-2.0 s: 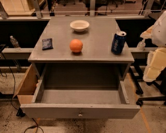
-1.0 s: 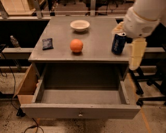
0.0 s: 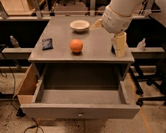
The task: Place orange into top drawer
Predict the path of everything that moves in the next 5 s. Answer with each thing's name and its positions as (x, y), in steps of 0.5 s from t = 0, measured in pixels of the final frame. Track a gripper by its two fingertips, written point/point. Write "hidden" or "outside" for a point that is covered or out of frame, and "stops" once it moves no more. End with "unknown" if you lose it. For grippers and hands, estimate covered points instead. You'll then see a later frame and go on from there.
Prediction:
robot gripper: (90, 29)/(120, 57) (73, 27)/(108, 48) (56, 25)/(96, 39) (55, 25)/(95, 38) (58, 29)/(96, 39) (61, 34)/(97, 42) (64, 39)/(97, 45) (62, 42)/(94, 46) (59, 44)/(91, 46) (64, 46)/(85, 47) (66, 45)/(82, 46)

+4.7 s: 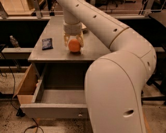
orange: (75, 45) (74, 44) (74, 43) (75, 42) (75, 49) (75, 59) (75, 66) (75, 71) (77, 77) (78, 82) (79, 86)
robot gripper: (66, 46)/(82, 47) (66, 45)/(82, 46) (66, 44)/(82, 45) (66, 43)/(84, 45) (66, 50)/(84, 52) (66, 60)/(85, 62) (66, 67)/(85, 69) (66, 71)/(84, 73) (68, 78)/(85, 79) (70, 83)/(87, 84) (71, 87)/(87, 88)

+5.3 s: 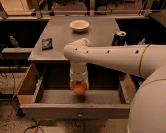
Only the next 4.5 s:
orange: (79, 89) (80, 90) (80, 91) (80, 92) (79, 92) (81, 93) (82, 95) stops
robot gripper: (72, 89)/(87, 90) (72, 91)/(87, 92) (72, 91)/(87, 93) (72, 92)/(87, 93) (72, 92)/(87, 93) (66, 89)/(94, 92) (65, 87)/(98, 91) (69, 83)/(103, 88) (75, 79)/(110, 85) (80, 76)/(115, 84)

